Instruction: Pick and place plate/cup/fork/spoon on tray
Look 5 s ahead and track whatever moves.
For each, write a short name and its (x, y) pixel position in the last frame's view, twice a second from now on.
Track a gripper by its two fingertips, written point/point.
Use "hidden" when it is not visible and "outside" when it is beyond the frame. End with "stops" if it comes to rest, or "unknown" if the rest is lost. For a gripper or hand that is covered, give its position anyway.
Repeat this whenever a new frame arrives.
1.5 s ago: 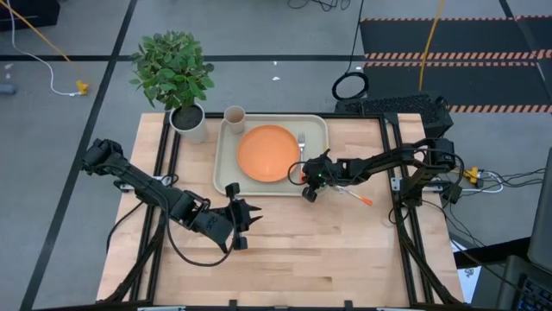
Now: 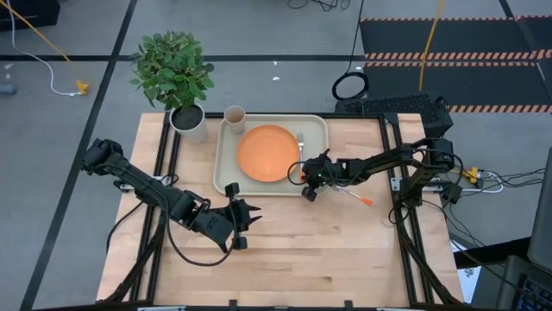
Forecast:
spoon with orange handle: (352, 193) (352, 193) (352, 193) (352, 193) (352, 193) (351, 192) (342, 187) (323, 173) (310, 156) stops
robot's left gripper: (261, 209)/(262, 215) (261, 209)/(262, 215) (261, 210)/(261, 217) (261, 215)/(262, 221) (261, 215)/(262, 222) (262, 214)/(263, 220) (262, 215)/(262, 222) (260, 220)/(261, 226) stops
robot's right gripper: (302, 178)/(302, 178) (300, 177)/(300, 177) (311, 176)/(311, 176) (341, 191)/(343, 188) (345, 195)/(348, 189) (347, 192)/(347, 192) (341, 188)/(341, 188) (312, 178)/(312, 178) (307, 150)/(307, 150) stops

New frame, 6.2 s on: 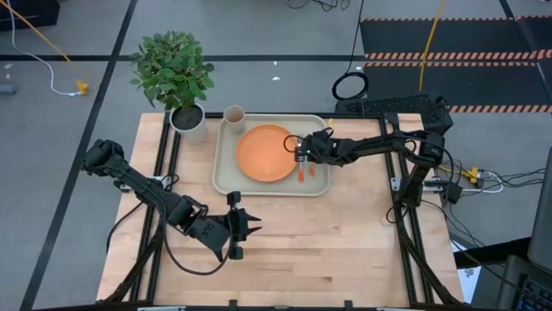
robot's left gripper: (261, 220)/(262, 227) (261, 220)/(262, 227) (261, 220)/(262, 227) (261, 217)/(261, 224) (258, 184)/(259, 190) (249, 185)/(249, 187) stops
robot's right gripper: (308, 152)/(308, 152) (310, 152)/(310, 152) (309, 151)/(311, 151) (295, 153)/(297, 152) (297, 173)/(297, 170) (318, 191)/(318, 191) (335, 197)/(335, 197) (343, 198)/(343, 198) (347, 192)/(347, 192) stops

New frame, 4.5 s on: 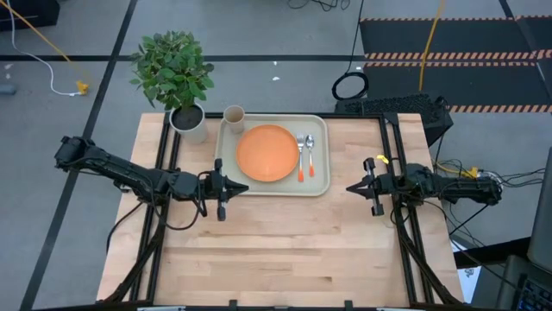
robot's left gripper: (249, 187)/(249, 189) (249, 187)/(249, 189) (243, 185)/(243, 186) (231, 187)/(232, 188) (222, 182)/(222, 183) (213, 178)/(213, 180) stops

